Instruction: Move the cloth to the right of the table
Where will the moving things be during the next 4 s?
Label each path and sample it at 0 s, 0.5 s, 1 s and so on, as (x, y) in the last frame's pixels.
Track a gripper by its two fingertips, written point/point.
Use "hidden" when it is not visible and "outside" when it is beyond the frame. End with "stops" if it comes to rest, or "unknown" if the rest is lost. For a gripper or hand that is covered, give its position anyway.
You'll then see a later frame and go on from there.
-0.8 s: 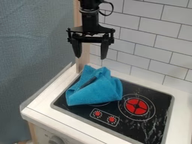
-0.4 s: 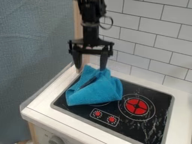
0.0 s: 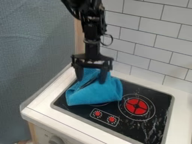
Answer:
blue cloth: (95, 87) (95, 88) (96, 88) (115, 87) (137, 98) (143, 112) (140, 117) (139, 119) (139, 119)
black robot gripper: (80, 81)/(102, 84) (82, 85)/(104, 88) (85, 90)/(106, 92) (105, 88)/(126, 92) (127, 97)/(149, 104) (131, 114)/(154, 122) (127, 120)/(150, 129) (126, 116)/(151, 126) (129, 98)/(158, 109)

